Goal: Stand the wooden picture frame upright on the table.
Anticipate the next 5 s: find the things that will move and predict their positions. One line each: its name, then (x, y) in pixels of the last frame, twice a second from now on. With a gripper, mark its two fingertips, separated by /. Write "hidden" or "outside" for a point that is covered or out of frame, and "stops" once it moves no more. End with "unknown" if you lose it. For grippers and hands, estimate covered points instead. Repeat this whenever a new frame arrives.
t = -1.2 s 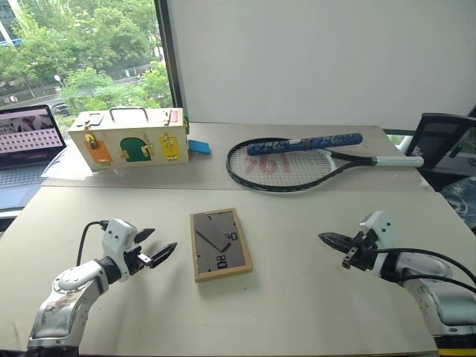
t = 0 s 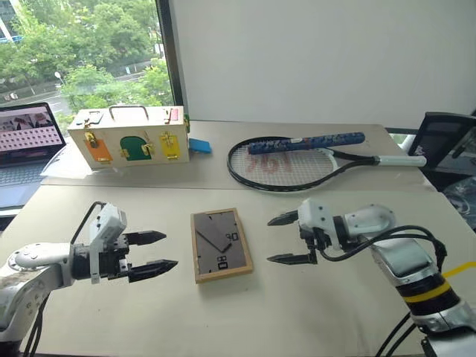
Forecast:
wooden picture frame: (221, 245) (221, 245) (227, 247) (227, 248) (226, 249) (228, 248) (231, 246) (229, 240) (234, 234) (245, 235) (247, 232)
left gripper: (167, 236)/(178, 263) (176, 244)/(181, 252) (195, 251)/(196, 253) (192, 245)/(193, 246) (186, 249)/(189, 247) (205, 276)/(209, 272) (224, 271)/(230, 266) (224, 267)/(230, 263) (224, 264)/(229, 260) (231, 266)/(237, 262) (232, 262)/(238, 258)
right gripper: (267, 224)/(266, 259) (260, 229)/(260, 239) (256, 249)/(256, 252) (266, 249)/(266, 251) (274, 245)/(274, 247) (264, 251)/(265, 253) (259, 252)/(260, 255) (268, 239)/(268, 241) (272, 214)/(269, 224) (256, 207)/(251, 233) (266, 205)/(261, 236)

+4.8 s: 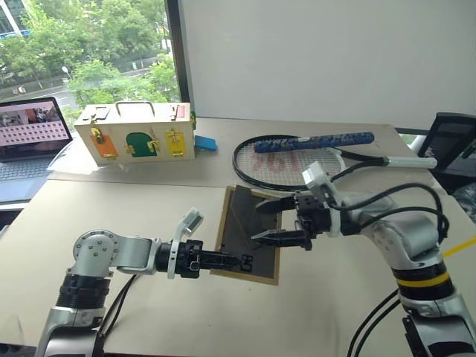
wooden picture frame: (249, 234) (243, 229) (243, 227) (246, 224) (248, 222) (251, 214) (254, 203) (258, 186) (256, 200) (254, 215) (257, 216)
left gripper: (235, 266)/(242, 262) (227, 256)/(234, 251) (226, 253)/(233, 248) (229, 250)/(236, 246) (232, 248)/(239, 243) (216, 233)/(223, 233) (196, 215)/(203, 220) (177, 204)/(189, 216) (178, 208)/(193, 224) stops
right gripper: (255, 207)/(251, 238) (282, 201)/(276, 233) (303, 186)/(292, 215) (294, 181)/(282, 208) (285, 177)/(272, 201) (284, 180)/(274, 200) (282, 183)/(276, 199) (277, 191)/(272, 204) (263, 225)/(259, 229) (264, 239)/(258, 246) (278, 236)/(267, 249)

